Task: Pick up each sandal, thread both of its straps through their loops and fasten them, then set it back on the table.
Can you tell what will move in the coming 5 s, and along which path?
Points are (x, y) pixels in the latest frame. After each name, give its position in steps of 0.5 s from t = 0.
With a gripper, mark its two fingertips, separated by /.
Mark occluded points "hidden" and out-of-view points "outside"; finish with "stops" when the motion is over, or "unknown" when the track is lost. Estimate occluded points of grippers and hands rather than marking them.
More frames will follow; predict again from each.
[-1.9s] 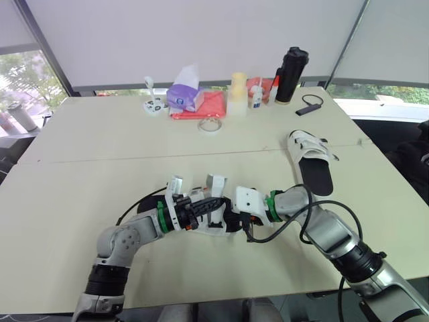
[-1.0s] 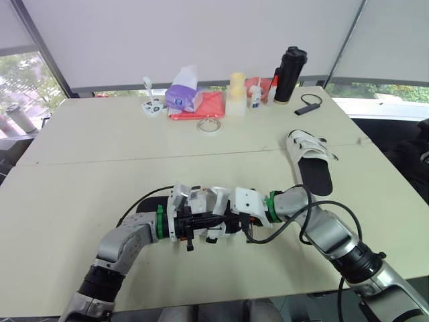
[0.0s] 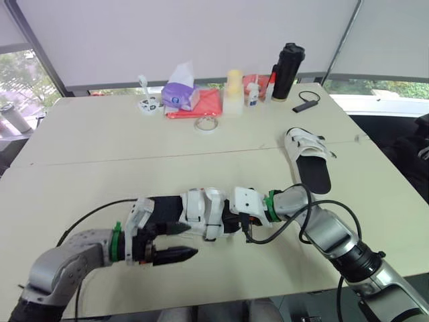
left gripper: (198, 251)/(191, 227) (209, 266)/(200, 241) (219, 258)/(206, 235) (223, 264)/(212, 240) (220, 256)/(214, 246) (216, 250)/(215, 247) (217, 226)/(216, 224) (223, 203)/(221, 201) (231, 195)/(227, 191) (229, 162)/(215, 158) (229, 190)/(218, 175)

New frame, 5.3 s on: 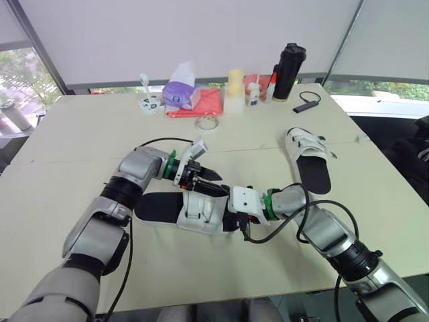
left gripper: (229, 194)/(223, 179) (231, 191)/(230, 187) (230, 177)/(230, 174) (223, 170)/(223, 167) (219, 173)/(219, 170) (216, 183)/(216, 180) (212, 190)/(207, 181) (204, 180)/(192, 167) (191, 176)/(180, 155) (182, 193)/(177, 161) (182, 207)/(183, 175)
right gripper: (212, 218)/(212, 215) (212, 218)/(212, 215) (212, 218)/(212, 215) (212, 218)/(212, 215) (213, 218)/(213, 215) (213, 218)/(213, 216) (213, 219)/(213, 216) (214, 219)/(214, 216) (213, 218)/(213, 216) (217, 215)/(217, 213) (244, 213)/(244, 210)

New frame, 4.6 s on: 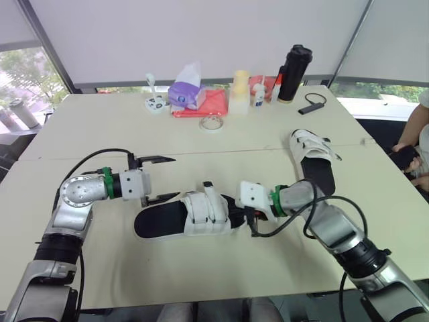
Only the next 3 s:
white sandal with black sole: (191, 216) (190, 216) (194, 217) (199, 219) (189, 200) (179, 182) (172, 166)
left gripper: (181, 193)/(176, 160) (182, 211)/(184, 178) (196, 213)/(210, 182) (212, 207)/(219, 201) (199, 183)/(202, 178) (185, 158)/(186, 155) (175, 139)/(172, 136)
right gripper: (219, 214)/(219, 211) (251, 213)/(251, 210) (254, 215)/(254, 213) (255, 213)/(256, 210) (253, 213)/(253, 210) (250, 213)/(251, 210) (248, 213)/(249, 210)

